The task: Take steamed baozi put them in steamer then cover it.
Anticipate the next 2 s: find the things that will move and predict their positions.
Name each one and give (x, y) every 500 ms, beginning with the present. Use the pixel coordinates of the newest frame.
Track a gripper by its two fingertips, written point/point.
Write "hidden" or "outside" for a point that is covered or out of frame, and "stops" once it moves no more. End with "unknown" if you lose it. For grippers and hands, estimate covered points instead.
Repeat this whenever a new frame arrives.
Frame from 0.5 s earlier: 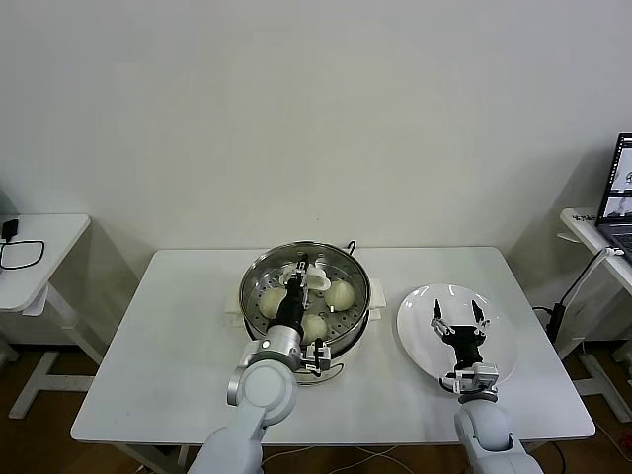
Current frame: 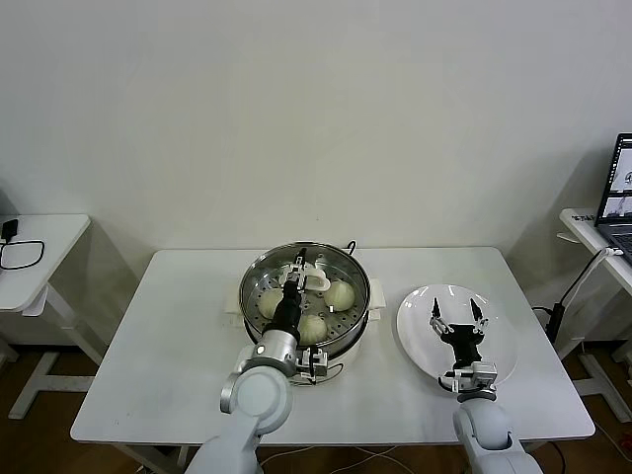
robot's left gripper: (305, 251)/(306, 271) (292, 257)/(297, 286) (224, 243)/(256, 269) (176, 266)/(219, 279) (157, 278)/(202, 284)
robot's right gripper: (476, 302)/(439, 300) (474, 297)/(437, 296) (472, 301)/(435, 300) (467, 309)/(431, 309) (464, 314)/(429, 313)

